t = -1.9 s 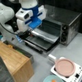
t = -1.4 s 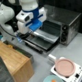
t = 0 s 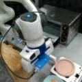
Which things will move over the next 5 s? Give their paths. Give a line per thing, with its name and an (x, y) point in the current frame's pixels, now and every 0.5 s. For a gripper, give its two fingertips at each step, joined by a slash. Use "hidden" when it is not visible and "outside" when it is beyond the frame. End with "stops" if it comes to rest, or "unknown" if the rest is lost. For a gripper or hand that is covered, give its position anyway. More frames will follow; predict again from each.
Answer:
gripper: (37, 70)/(46, 61) (45, 77)/(54, 67) outside/(62, 79) outside/(61, 79) outside/(59, 76) outside/(58, 77) outside/(56, 79) outside/(56, 79) outside/(57, 79) outside/(56, 79) outside/(55, 80)

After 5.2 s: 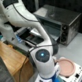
orange toy carrot: hidden hidden hidden hidden (59, 75) (62, 71) (65, 67) (66, 66) (66, 66) (65, 66) (65, 66)
gripper: outside/(54, 81) outside outside outside/(53, 79) (51, 79)/(54, 75) (57, 71)/(60, 67) (60, 67)/(63, 64) (60, 67)/(63, 64) (63, 67)/(66, 63) (63, 68)/(67, 63) (61, 70)/(68, 62)

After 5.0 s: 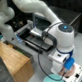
gripper: (61, 70)/(68, 62) (61, 69)/(67, 61) (57, 70)/(63, 60) (50, 77)/(56, 66) outside/(50, 76) outside outside outside outside outside outside

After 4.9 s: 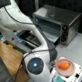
mint green bowl: (53, 81) (54, 80) (55, 78) (56, 75) (58, 71) (62, 61) (62, 52) (57, 46) (50, 39) (41, 34) (35, 32)
gripper: outside outside outside outside (51, 79)/(51, 78) (56, 68)/(56, 68) (55, 58)/(55, 58) (50, 51)/(50, 50) (43, 42)/(43, 42) (34, 37)/(35, 37) (29, 35)/(29, 35)

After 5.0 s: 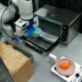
mint green bowl: (35, 32) (35, 31) (40, 30) (46, 30) (47, 31) (46, 32) (46, 32) (46, 32) (46, 32) hidden (46, 32)
gripper: (29, 35)/(29, 35) (29, 34)/(30, 33) (34, 33)/(34, 33) (41, 33)/(41, 33) (42, 33)/(42, 32) (40, 34)/(44, 31) (38, 35)/(44, 30) (35, 37)/(42, 32) (35, 44)/(42, 38) (44, 52)/(52, 45) (51, 54)/(60, 47)

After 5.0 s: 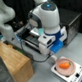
pink pan with white handle: (64, 66) (64, 66) (64, 66) (64, 66) (64, 66) (64, 66) (64, 66) (64, 66) (64, 66) (63, 68) (63, 68)
gripper: (51, 54)/(60, 47) (59, 58)/(65, 50) (64, 66)/(67, 56) (66, 70)/(67, 60) (68, 70)/(69, 60) (68, 71)/(68, 61) (66, 71)/(67, 61) (65, 71)/(66, 61) (62, 69)/(63, 59) (63, 68)/(64, 61) (64, 67)/(64, 63)

